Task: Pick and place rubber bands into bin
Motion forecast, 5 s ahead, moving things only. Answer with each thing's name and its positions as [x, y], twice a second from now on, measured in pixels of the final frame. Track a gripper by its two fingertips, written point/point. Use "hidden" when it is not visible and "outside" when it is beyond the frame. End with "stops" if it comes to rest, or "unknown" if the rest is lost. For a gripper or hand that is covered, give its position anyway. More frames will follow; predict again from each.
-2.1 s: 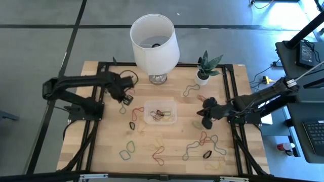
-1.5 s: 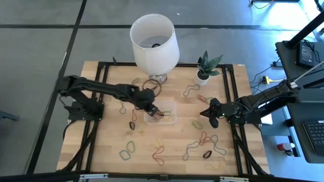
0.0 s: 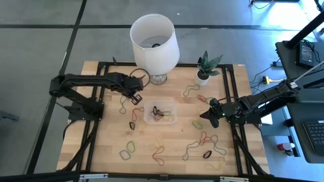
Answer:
robot's left gripper: [132, 93]/[132, 93] [125, 88]/[127, 89] [125, 86]/[129, 89] [127, 89]/[127, 89] [135, 91]/[135, 91] [159, 99]/[159, 99] [169, 104]/[169, 104] [169, 109]/[169, 110] [167, 106]/[170, 109] [165, 104]/[166, 105] [150, 110]/[150, 110]
robot's right gripper: [200, 117]/[200, 117] [198, 111]/[199, 111] [198, 109]/[198, 109] [198, 109]/[198, 109] [198, 109]/[198, 109] [198, 109]/[198, 109] [198, 111]/[198, 110] [198, 111]/[198, 111] [198, 111]/[198, 111] [198, 111]/[198, 111] [197, 108]/[197, 108]

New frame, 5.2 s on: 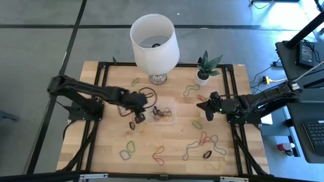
long grey-green rubber band: [191, 90] hidden hidden hidden hidden hidden hidden hidden hidden [168, 114] [168, 114]
robot's left gripper: [145, 111]/[145, 111] [132, 104]/[132, 104] [129, 100]/[129, 100] [128, 103]/[128, 103] [128, 103]/[128, 103] [128, 103]/[128, 103] [128, 103]/[128, 103] [128, 103]/[128, 103] [129, 104]/[129, 104] [136, 110]/[136, 110] [137, 113]/[137, 113]
robot's right gripper: [196, 105]/[196, 105] [187, 92]/[187, 92] [182, 94]/[185, 94] [181, 96]/[185, 95] [183, 96]/[183, 96] [177, 95]/[177, 95] [167, 105]/[167, 105] [167, 113]/[168, 112] [172, 112]/[175, 109] [195, 111]/[196, 111] [206, 114]/[207, 113]

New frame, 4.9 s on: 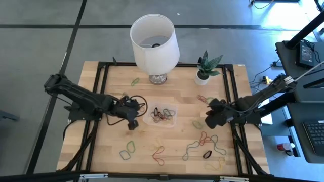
robot's left gripper: [138, 114]/[139, 114] [128, 110]/[130, 112] [131, 111]/[134, 114] [130, 119]/[134, 122] [130, 122]/[134, 125] [131, 124]/[135, 127] [131, 126]/[134, 128] [141, 122]/[141, 122] [153, 117]/[153, 117] [148, 111]/[150, 115] [136, 108]/[136, 108]

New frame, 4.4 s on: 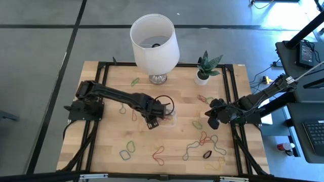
green rubber band: [197, 125] [197, 125] [197, 125] [197, 125] hidden [183, 109] hidden hidden hidden [167, 112] [167, 112]
robot's left gripper: [149, 113]/[151, 117] [139, 107]/[139, 107] [133, 111]/[133, 111] [130, 113]/[130, 113] [130, 112]/[130, 112] [130, 112]/[130, 112] [130, 112]/[130, 112] [130, 111]/[130, 112] [134, 113]/[133, 117] [136, 121]/[137, 125] [138, 125]/[140, 127]
robot's right gripper: [205, 115]/[205, 114] [203, 115]/[204, 115] [205, 124]/[206, 123] [202, 126]/[205, 125] [200, 127]/[201, 126] [188, 111]/[188, 111] [168, 110]/[168, 110] [168, 112]/[171, 110] [187, 111]/[190, 108] [200, 118]/[202, 117] [204, 119]/[205, 117]

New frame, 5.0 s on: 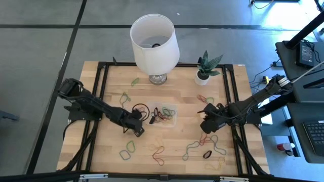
robot's left gripper: [138, 125]/[140, 127] [137, 124]/[137, 124] [134, 118]/[134, 118] [138, 124]/[140, 127] [135, 124]/[138, 128] [137, 126]/[137, 126] [137, 126]/[137, 127] [135, 125]/[138, 132] [136, 129]/[138, 130] [136, 126]/[137, 126] [135, 124]/[138, 125]

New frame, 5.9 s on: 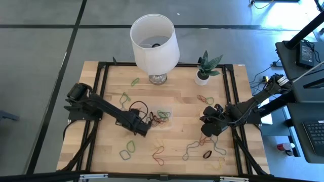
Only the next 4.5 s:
robot's left gripper: [133, 126]/[133, 126] [135, 118]/[135, 118] [151, 114]/[151, 114] [151, 111]/[151, 111] [146, 116]/[146, 116] [145, 118]/[147, 120] [144, 111]/[147, 114] [136, 102]/[136, 102] [130, 98]/[130, 98] [129, 101]/[129, 101]
robot's right gripper: [202, 121]/[203, 119] [202, 121]/[203, 119] [202, 121]/[203, 119] [202, 121]/[203, 119] [201, 120]/[203, 118] [201, 120]/[203, 118] [201, 120]/[202, 118] [194, 115]/[196, 113] [192, 100]/[193, 99] [199, 98]/[203, 97]

